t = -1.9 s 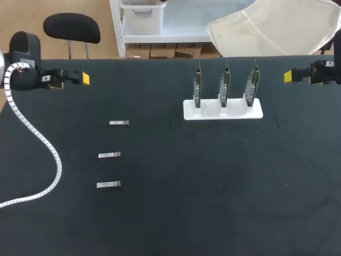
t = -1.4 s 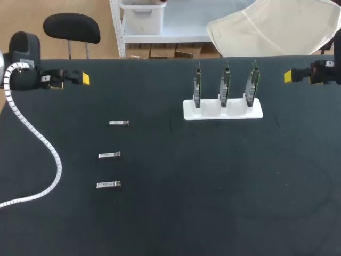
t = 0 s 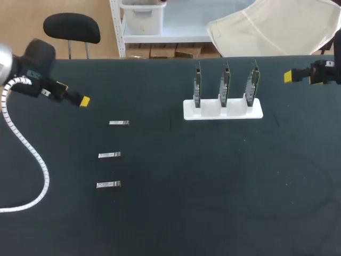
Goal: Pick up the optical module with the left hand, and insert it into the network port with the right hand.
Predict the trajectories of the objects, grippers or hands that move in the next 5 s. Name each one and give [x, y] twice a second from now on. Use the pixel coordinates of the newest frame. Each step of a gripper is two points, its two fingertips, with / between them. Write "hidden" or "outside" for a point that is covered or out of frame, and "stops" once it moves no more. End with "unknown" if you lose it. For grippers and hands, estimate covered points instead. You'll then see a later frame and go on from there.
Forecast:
robot's left gripper: [66, 91]/[86, 102] [78, 92]/[88, 114] [86, 92]/[97, 111] [86, 92]/[97, 111] [95, 102]/[101, 123] [110, 104]/[109, 125] [110, 112]/[110, 136] [109, 113]/[108, 137] [111, 114]/[111, 137] [112, 116]/[111, 138] [112, 117]/[111, 139]

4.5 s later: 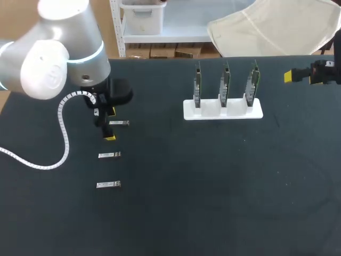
silver optical module: [119, 123] [119, 123] [119, 123] [120, 124] [122, 105] [123, 82] [128, 77] [152, 65] [163, 54] [162, 55] [172, 54]
robot's left gripper: [112, 116]/[111, 138] [112, 117]/[111, 139] [112, 117]/[112, 137] [112, 125]/[112, 129] [115, 112]/[116, 115] [116, 87]/[117, 90] [114, 89]/[115, 92] [146, 70]/[146, 74] [158, 62]/[158, 65] [158, 63]/[158, 66] [177, 52]/[177, 56]

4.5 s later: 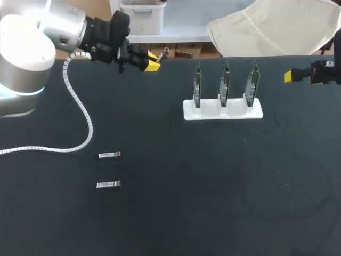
silver optical module: [162, 55] [172, 54] [183, 52] [193, 50] [197, 51] [201, 53] stops
robot's left gripper: [158, 63]/[158, 66] [177, 52]/[177, 56] [188, 53]/[189, 56] [191, 57]/[192, 60] [197, 59]/[198, 62] [200, 61]/[200, 63] stops
robot's right gripper: [287, 79]/[310, 81] [287, 79]/[310, 81] [287, 79]/[310, 81] [287, 79]/[310, 81] [287, 79]/[310, 81] [287, 79]/[310, 81] [287, 79]/[310, 81] [287, 79]/[310, 81] [287, 79]/[310, 81] [287, 79]/[310, 81] [281, 72]/[302, 65]

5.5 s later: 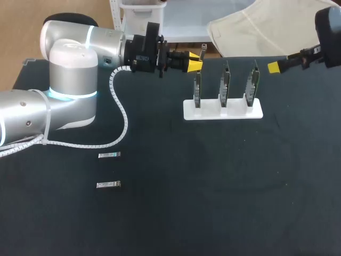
robot's right gripper: [271, 69]/[288, 61] [271, 68]/[285, 59] [255, 65]/[261, 48] [253, 61]/[255, 47] [243, 63]/[241, 44] [231, 62]/[228, 41] [222, 54]/[218, 34] [214, 55]/[212, 37] [209, 59]/[207, 40] [202, 58]/[200, 40] [201, 54]/[199, 42]

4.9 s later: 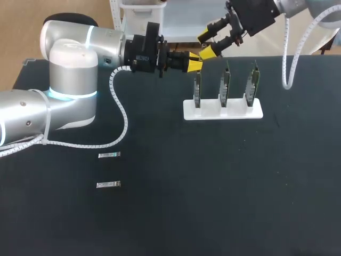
robot's left gripper: [201, 62]/[201, 64] [201, 61]/[201, 64] [201, 55]/[201, 71] [200, 52]/[200, 73] [181, 53]/[181, 73] [176, 61]/[177, 81] [177, 63]/[177, 82] stops
robot's right gripper: [201, 55]/[199, 41] [201, 49]/[200, 47] [202, 48]/[201, 45] [204, 49]/[204, 46] [204, 52]/[204, 49] [204, 51]/[204, 48] [206, 50]/[206, 47] [206, 51]/[205, 48] [203, 51]/[203, 48] [198, 53]/[197, 50] [198, 52]/[198, 49]

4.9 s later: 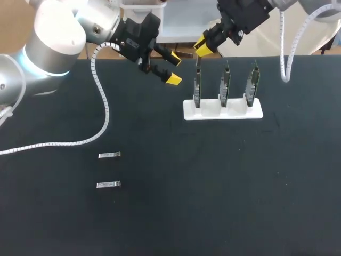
silver optical module: [200, 57] [201, 57] [202, 57] [201, 58] [200, 60] [200, 61] [199, 62] [199, 64] [199, 66] [199, 69] [198, 74]
robot's right gripper: [198, 52]/[197, 49] [200, 52]/[199, 48] [201, 52]/[200, 48] [200, 54]/[199, 51] [198, 56]/[197, 53] [198, 57]/[198, 54] [198, 59]/[197, 55] [197, 60]/[196, 57] [197, 61]/[197, 58] [198, 63]/[197, 58] [201, 63]/[199, 45]

